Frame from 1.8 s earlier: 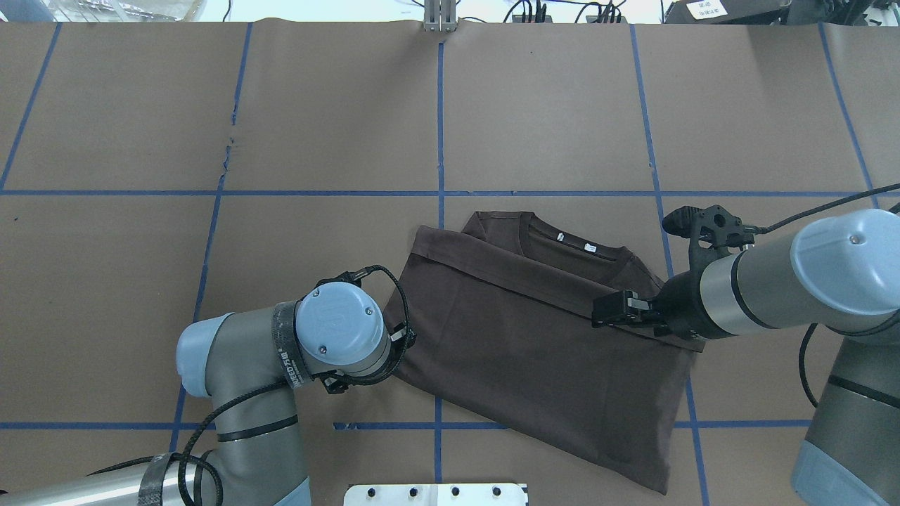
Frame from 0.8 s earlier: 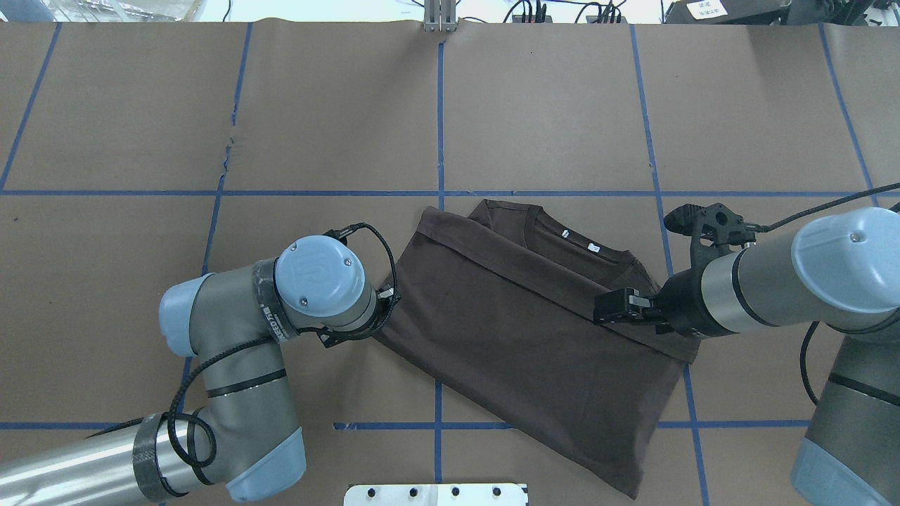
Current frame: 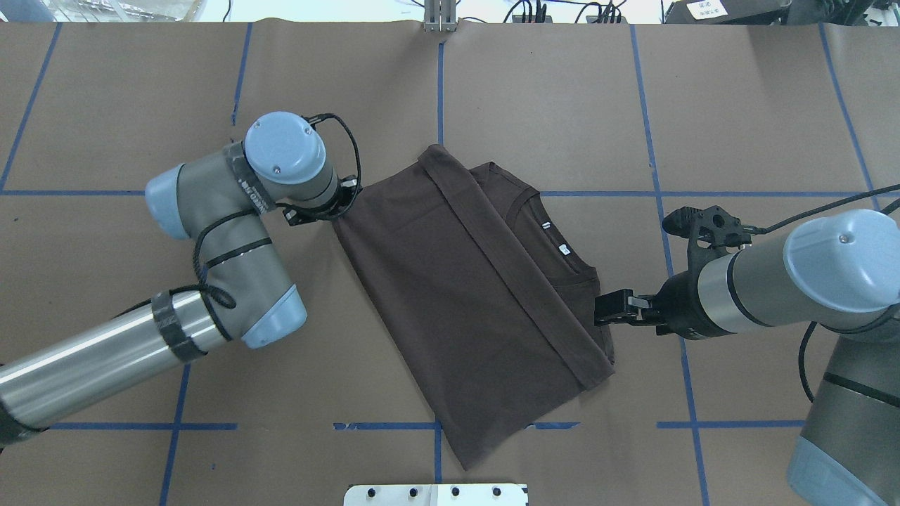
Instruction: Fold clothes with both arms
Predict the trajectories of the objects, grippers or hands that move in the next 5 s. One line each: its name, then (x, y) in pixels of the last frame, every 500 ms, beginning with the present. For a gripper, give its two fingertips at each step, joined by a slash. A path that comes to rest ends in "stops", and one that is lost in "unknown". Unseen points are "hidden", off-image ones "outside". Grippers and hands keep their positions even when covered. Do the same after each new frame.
dark brown t-shirt: (474, 297) (460, 268) (447, 241) stops
robot's left gripper: (333, 215)/(333, 215) (349, 147)/(349, 146) (372, 118)/(372, 118) (358, 102)/(382, 95) (308, 104)/(358, 96) (274, 137)/(329, 129) (263, 162)/(321, 154) (257, 167)/(314, 159) (253, 170)/(310, 162) stops
robot's right gripper: (598, 319)/(655, 327) (596, 319)/(652, 327) (587, 316)/(643, 324) (583, 309)/(638, 317) (564, 301)/(619, 308) (519, 302)/(575, 300) (467, 338)/(522, 325) (467, 362)/(508, 342) (485, 360)/(498, 352) (481, 364)/(495, 354) (480, 367)/(500, 352)

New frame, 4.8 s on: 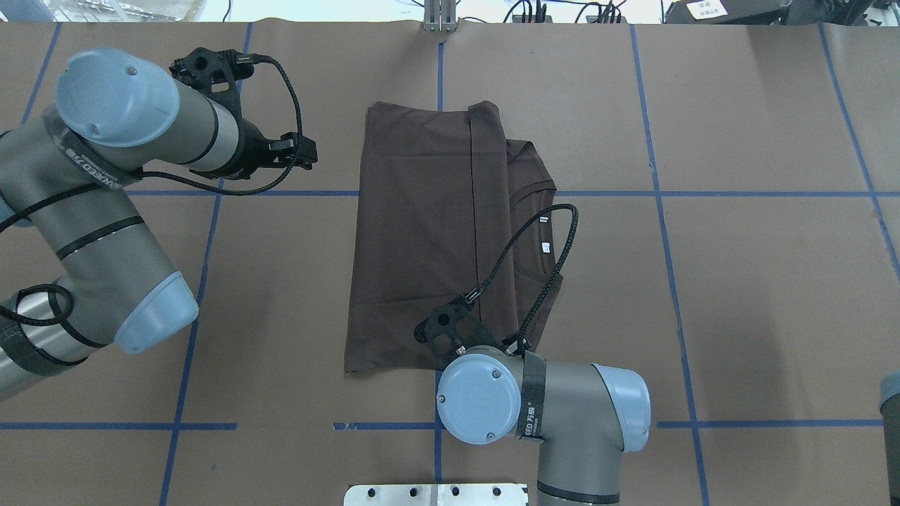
dark brown t-shirt: (447, 238) (447, 238) (447, 238) (451, 241) (464, 253) (472, 260) stops
robot's right gripper: (481, 365)/(497, 353) (481, 367)/(499, 353) (491, 358)/(491, 357) (514, 345)/(514, 345) (562, 362)/(563, 361) (589, 339)/(605, 333) (539, 311)/(586, 293) (541, 324)/(589, 302) (552, 330)/(601, 309) stops

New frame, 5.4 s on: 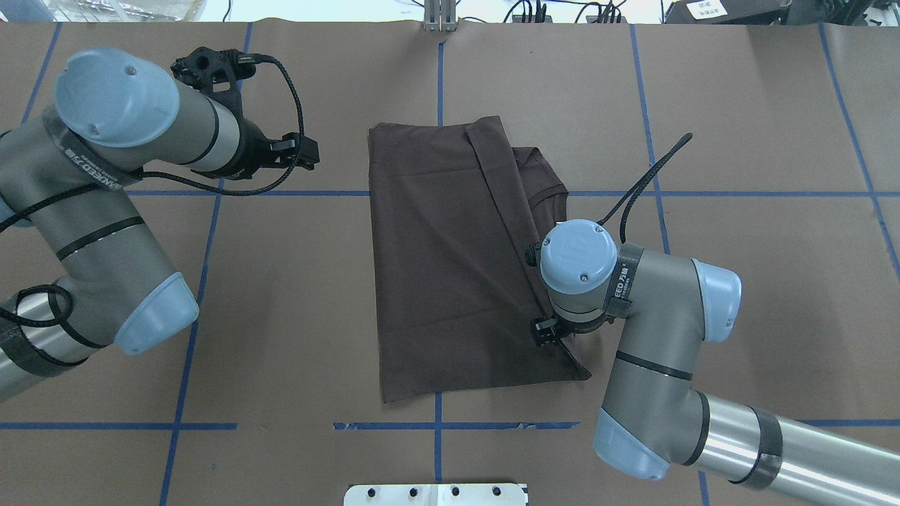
robot's right gripper: (557, 339)/(607, 319) (561, 338)/(611, 318) (578, 325)/(628, 306) (615, 303)/(665, 283) (569, 284)/(620, 263) (549, 326)/(597, 303) (553, 336)/(600, 312) (567, 340)/(614, 317) (579, 332)/(627, 310) (607, 317)/(656, 297) (578, 270)/(629, 252)

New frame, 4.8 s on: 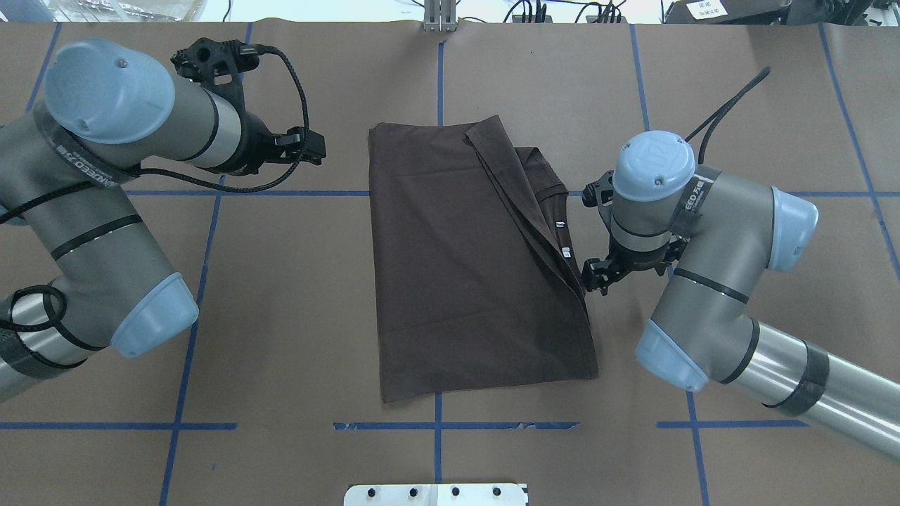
robot's left gripper: (259, 166)/(317, 158) (258, 168)/(315, 160) (254, 167)/(311, 159) (252, 167)/(309, 158) (252, 167)/(309, 158) (253, 166)/(311, 157) (252, 163)/(312, 154) (247, 163)/(307, 154) (239, 161)/(299, 152) (233, 156)/(293, 146) (231, 155)/(290, 145)
robot's right gripper: (604, 292)/(655, 273) (543, 257)/(593, 239) (523, 267)/(571, 248) (537, 275)/(584, 255) (552, 269)/(599, 251) (591, 246)/(638, 227) (584, 204)/(633, 185) (515, 164)/(563, 151) (480, 141)/(526, 128) (466, 148)/(509, 134) (475, 145)/(507, 134)

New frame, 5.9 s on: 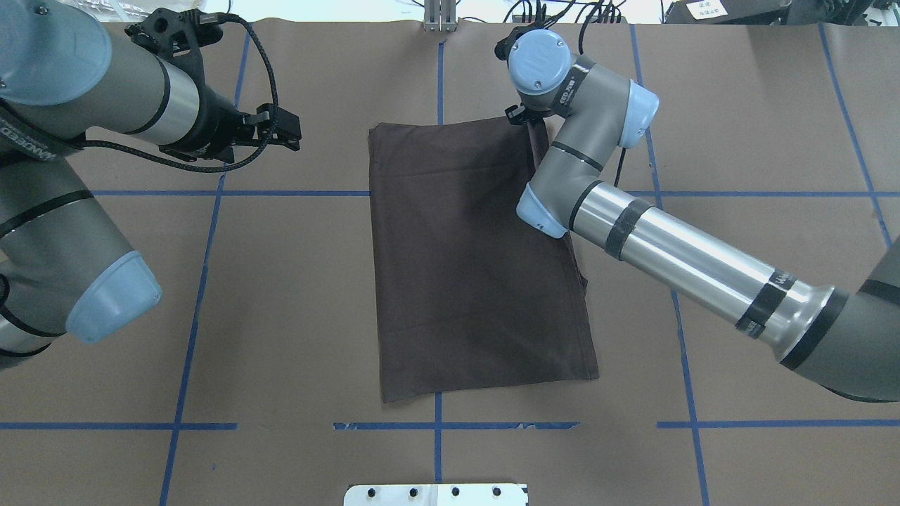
robot's left gripper: (235, 155)/(295, 144) (237, 146)/(297, 134) (255, 185)/(313, 166) (320, 307)/(373, 279) (363, 359)/(410, 329) (373, 391)/(419, 363) (375, 401)/(415, 376) (380, 400)/(411, 380) (395, 393)/(401, 389) (396, 391)/(397, 390) (389, 384)/(391, 384)
robot's right gripper: (536, 116)/(560, 104) (580, 92)/(604, 78) (544, 109)/(576, 97) (572, 150)/(622, 145) (610, 178)/(663, 182) (606, 178)/(660, 184) (605, 177)/(659, 183) (604, 177)/(658, 183) (604, 177)/(658, 183) (599, 187)/(654, 199) (565, 265)/(620, 284)

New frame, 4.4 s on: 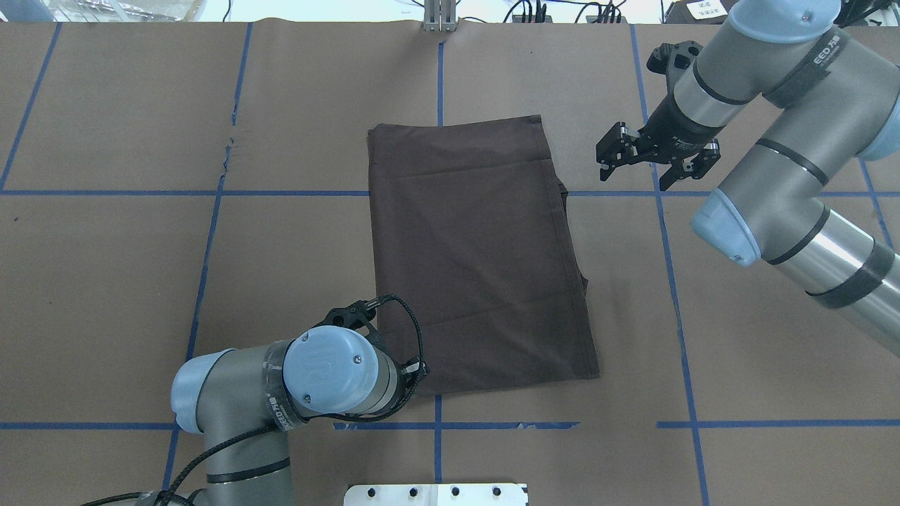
dark brown t-shirt: (477, 259) (475, 259) (474, 260) (474, 260) (474, 260) (474, 260) (474, 260) (474, 260) (472, 261) (470, 261) (461, 276)
robot's left gripper: (397, 391)/(399, 390) (390, 387)/(392, 386) (389, 383)/(391, 382) (390, 382)/(391, 382) (391, 382)/(393, 381) (391, 380)/(393, 379) (391, 380)/(393, 379) (391, 380)/(392, 379) (390, 380)/(392, 379) (389, 381)/(391, 380) (375, 413)/(377, 412)
robot's right gripper: (603, 179)/(658, 188) (575, 237)/(630, 254) (550, 319)/(603, 343) (547, 353)/(597, 379) (547, 357)/(596, 383) (551, 350)/(600, 377) (552, 352)/(599, 377) (559, 358)/(582, 370) (562, 361)/(565, 363) (544, 350)/(546, 351) (540, 366)/(543, 367)

